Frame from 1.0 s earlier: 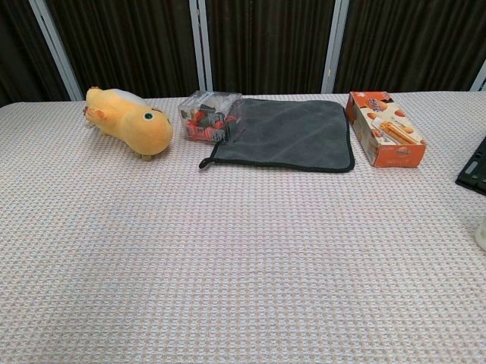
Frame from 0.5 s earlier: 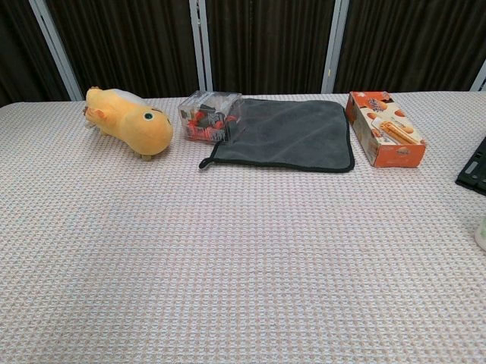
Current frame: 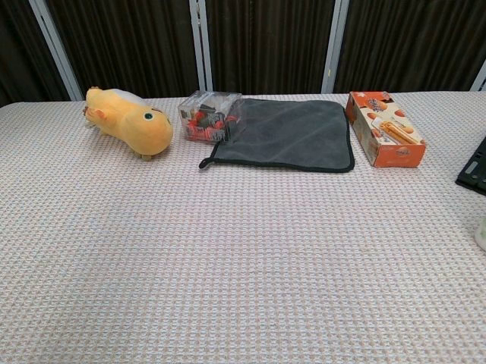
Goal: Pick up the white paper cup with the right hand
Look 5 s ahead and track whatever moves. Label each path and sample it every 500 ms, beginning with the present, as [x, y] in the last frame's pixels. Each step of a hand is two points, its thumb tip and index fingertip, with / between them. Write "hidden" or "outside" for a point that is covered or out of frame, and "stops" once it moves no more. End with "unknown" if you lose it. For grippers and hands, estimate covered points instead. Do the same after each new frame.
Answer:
white paper cup with flower print: [483, 234] [483, 234] [483, 234] [481, 228] [469, 200] [451, 213] [468, 220] [469, 212] [468, 208] [468, 208] [460, 196]
right hand: outside outside outside outside [484, 214]/[476, 143] [469, 231]/[446, 166] outside outside [480, 237]/[462, 144] [476, 232]/[462, 152] [456, 216]/[450, 142]

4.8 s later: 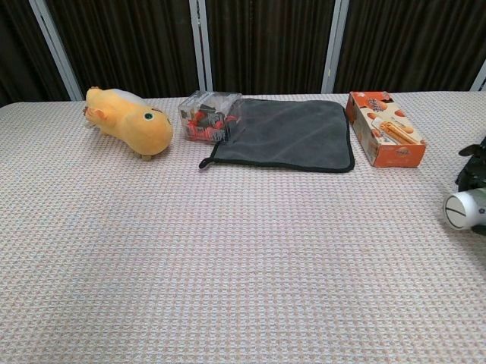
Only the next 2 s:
white paper cup with flower print: [469, 209] [448, 177] [436, 200] [442, 215] [463, 208]
right hand: [472, 228]/[459, 153] [434, 198]/[435, 126] [421, 213]/[425, 153] [428, 224]/[437, 159] [459, 232]/[452, 167]

